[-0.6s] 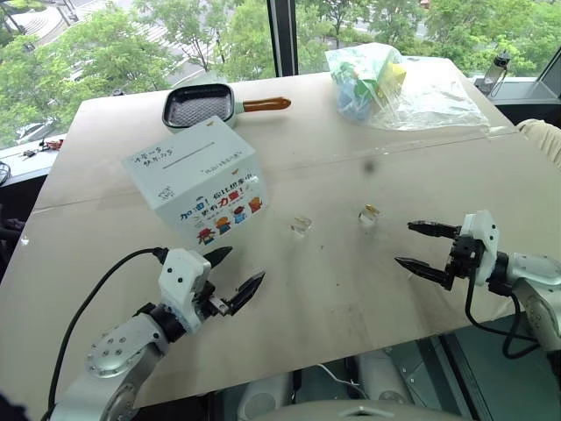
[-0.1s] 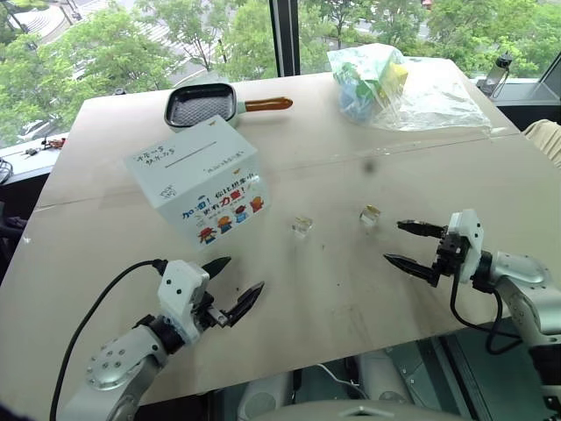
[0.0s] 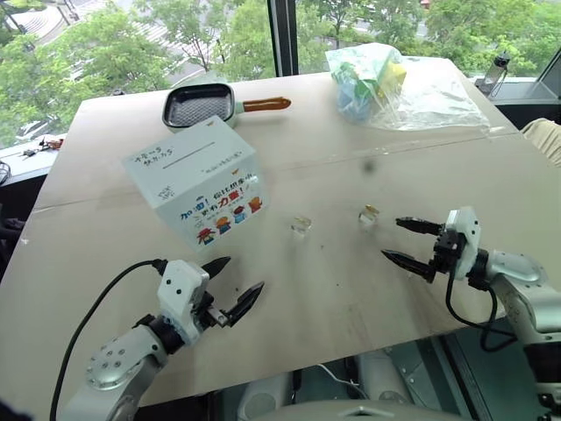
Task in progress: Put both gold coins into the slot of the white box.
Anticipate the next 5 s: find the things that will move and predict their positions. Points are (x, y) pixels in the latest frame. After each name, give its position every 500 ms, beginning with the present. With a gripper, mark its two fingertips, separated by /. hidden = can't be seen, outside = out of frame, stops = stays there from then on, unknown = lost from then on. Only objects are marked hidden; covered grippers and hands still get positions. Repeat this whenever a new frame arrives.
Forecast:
gold coin: (372, 211) (372, 211) (372, 211) (361, 208) (317, 197) (305, 203) (304, 200) (259, 168) (196, 145) (182, 153) hidden
left gripper: (231, 257)/(264, 282) (240, 241)/(272, 271) (249, 226)/(279, 260) (261, 207)/(289, 240) (292, 190)/(315, 209) (301, 195)/(315, 207) (299, 190)/(302, 194) (258, 158)/(261, 163) (198, 136)/(201, 140) (193, 161)/(198, 168) (214, 200)/(222, 216)
right gripper: (395, 220)/(380, 251) (383, 214)/(375, 234) (371, 208)/(370, 216) (358, 203)/(358, 207) (321, 194)/(316, 200) (311, 199)/(306, 206) (308, 200)/(304, 212) (313, 183)/(306, 213) (320, 162)/(308, 196) (311, 164)/(298, 199) (307, 181)/(293, 212)

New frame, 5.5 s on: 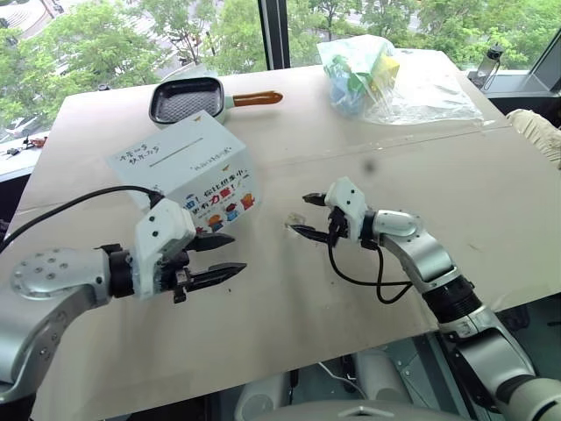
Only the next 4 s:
gold coin: (296, 218) (291, 209) (284, 197) (269, 178) (266, 182) (266, 183) (222, 150) (164, 143) (170, 146)
left gripper: (235, 239)/(247, 264) (241, 223)/(255, 245) (251, 203)/(265, 220) (245, 180)/(255, 185) (253, 173)/(259, 179) (266, 175)/(269, 179) (225, 141)/(228, 145) (169, 137)/(171, 140) (174, 140)/(177, 144)
right gripper: (302, 197)/(288, 225) (294, 196)/(285, 214) (288, 193)/(285, 198) (276, 173)/(274, 179) (273, 176)/(271, 182) (273, 178)/(269, 183) (283, 164)/(267, 193) (294, 141)/(273, 185) (289, 145)/(269, 193)

